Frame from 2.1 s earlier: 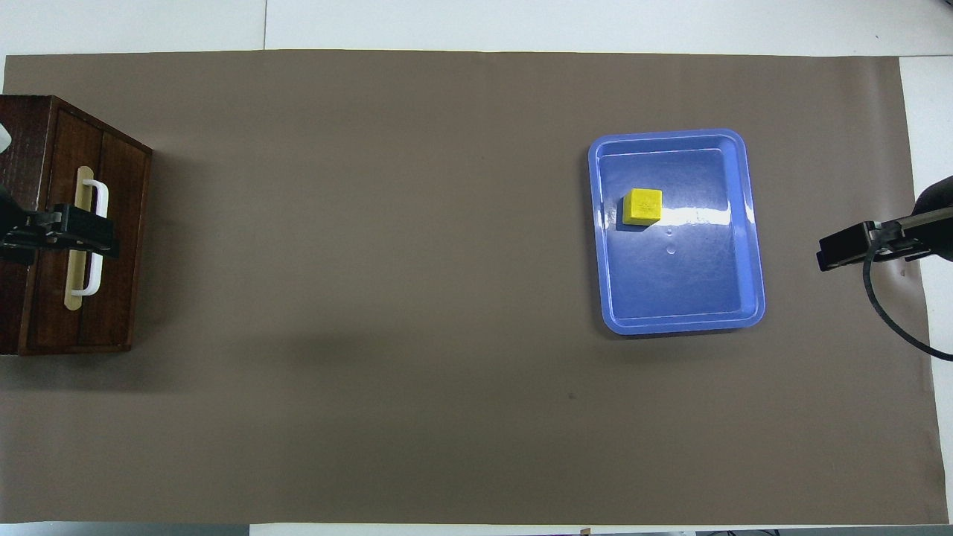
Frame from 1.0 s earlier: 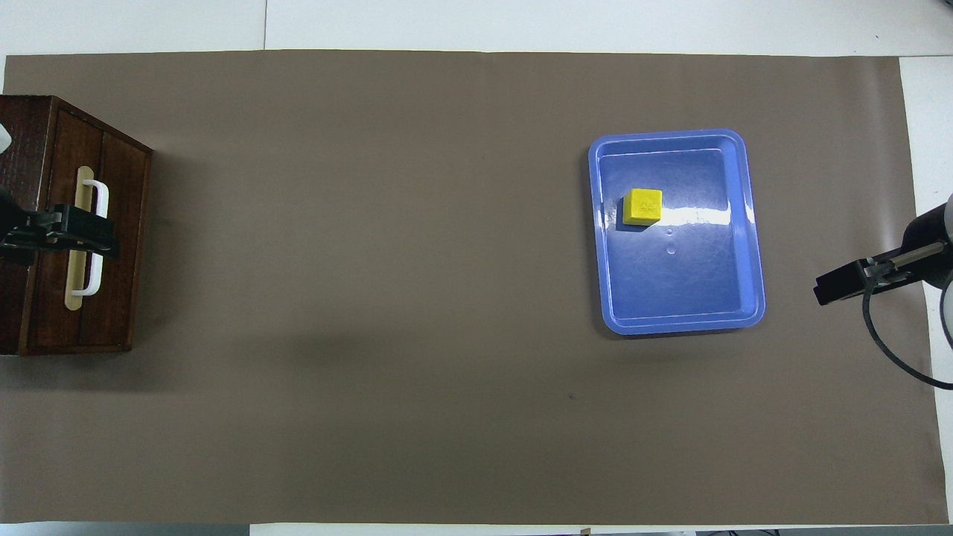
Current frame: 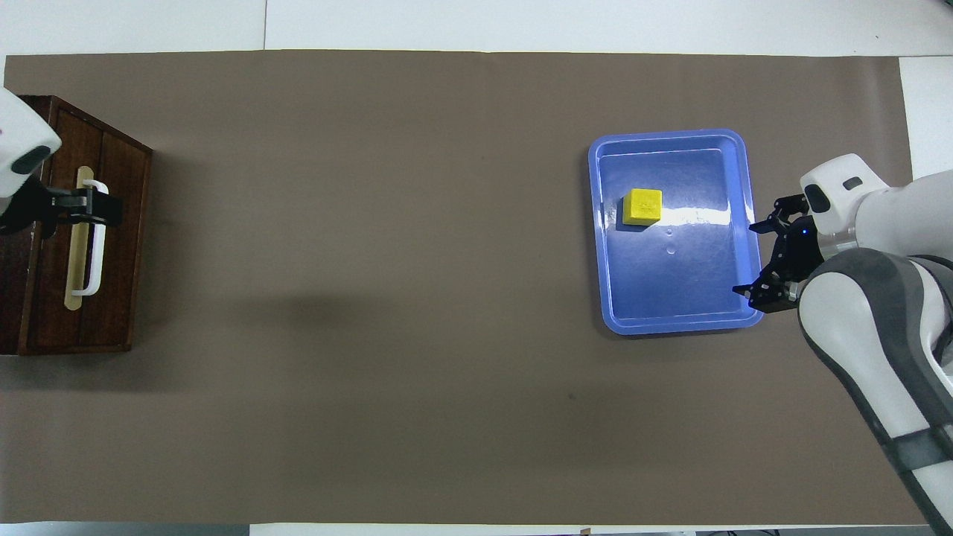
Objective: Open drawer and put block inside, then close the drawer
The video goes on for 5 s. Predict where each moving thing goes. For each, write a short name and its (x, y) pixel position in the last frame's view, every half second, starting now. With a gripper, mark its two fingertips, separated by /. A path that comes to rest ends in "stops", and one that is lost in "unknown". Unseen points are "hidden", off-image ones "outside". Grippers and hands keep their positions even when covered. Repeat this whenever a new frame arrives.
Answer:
yellow block: (642, 207) (642, 207) (642, 207) (642, 207) (642, 207) (642, 207) (644, 207) (626, 206) (549, 229) (468, 252) (451, 258)
wooden drawer with white handle: (27, 232) (27, 232) (30, 232) (56, 232) (103, 232) (110, 232) stops
robot's left gripper: (109, 215)/(25, 213) (142, 208)/(68, 199) (157, 216)/(89, 209) (206, 210)/(141, 206) (253, 210)/(191, 208) (252, 208)/(189, 209) (233, 172)/(164, 192) (244, 157)/(197, 210) (273, 160)/(261, 229) (376, 204)/(377, 269) (408, 220)/(411, 285)
robot's right gripper: (753, 230)/(738, 288) (691, 203)/(687, 260) (654, 182)/(659, 235) (646, 175)/(655, 227) (644, 183)/(653, 234) (642, 194)/(647, 224) (644, 191)/(649, 221) (640, 186)/(644, 220) (550, 211)/(551, 248) (466, 237)/(468, 275) (457, 237)/(459, 275)

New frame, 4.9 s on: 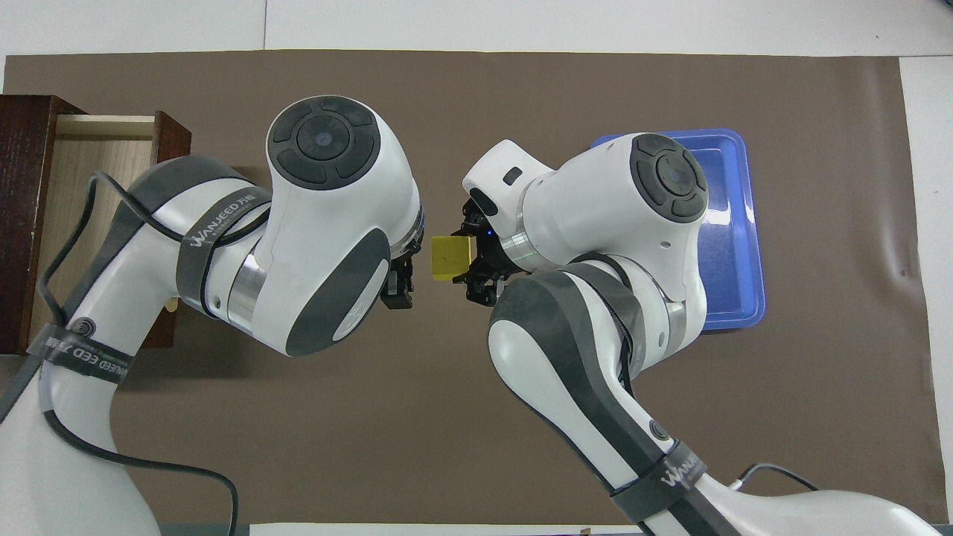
yellow block: (451, 258) (453, 260) (451, 261) (446, 262) (367, 237) (172, 207) (106, 219) (117, 243) (119, 250) (118, 250) hidden
wooden drawer with white handle: (110, 232) (110, 232) (110, 232) (110, 232) (110, 232) (110, 232) (110, 232) (110, 232) (110, 232) (110, 232) (89, 232)
robot's left gripper: (402, 219)/(404, 284) (429, 225)/(431, 290) (433, 244)/(434, 281) (433, 244)/(434, 282) (389, 231)/(390, 269) (144, 183)/(143, 227) (72, 196)/(69, 236) (124, 229)/(120, 263) (106, 189)/(98, 253) (209, 201)/(197, 261) (129, 202)/(118, 262)
robot's right gripper: (458, 238)/(459, 276) (453, 240)/(455, 278) (452, 242)/(454, 280) (453, 239)/(456, 281) (477, 217)/(479, 283) (568, 185)/(562, 248) (660, 163)/(649, 226) (751, 173)/(728, 233) (827, 218)/(778, 261) (885, 263)/(812, 275) (904, 264)/(825, 270)

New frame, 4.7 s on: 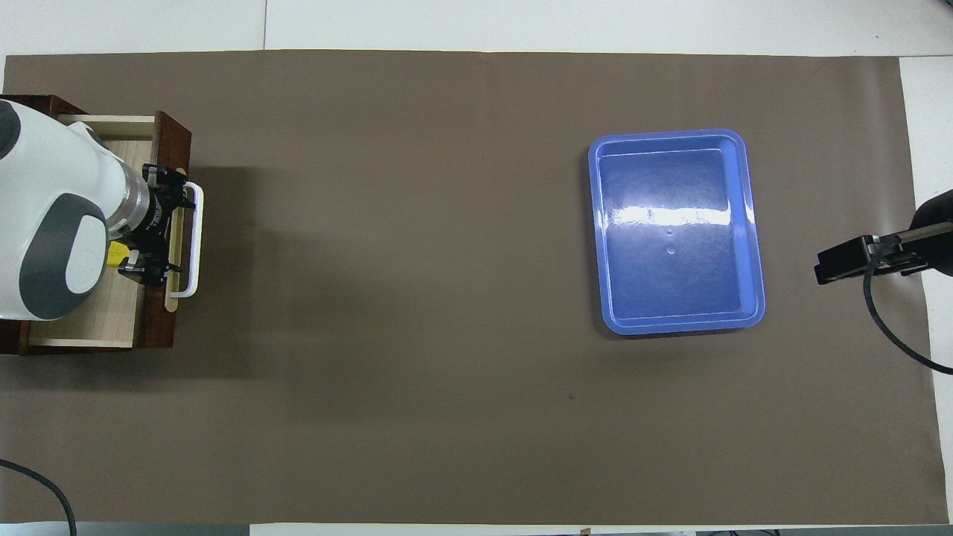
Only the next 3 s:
wooden drawer with white handle: (110, 232) (76, 232) (41, 232) (27, 232) stops
robot's left gripper: (183, 206)/(171, 264) (93, 203)/(80, 263) (64, 194)/(44, 255) (127, 212)/(62, 260) (126, 232)/(50, 257) (109, 230)/(31, 247) (106, 228)/(27, 239)
robot's right gripper: (901, 266)/(823, 274) (907, 259)/(828, 265) (921, 260)/(840, 263) stops

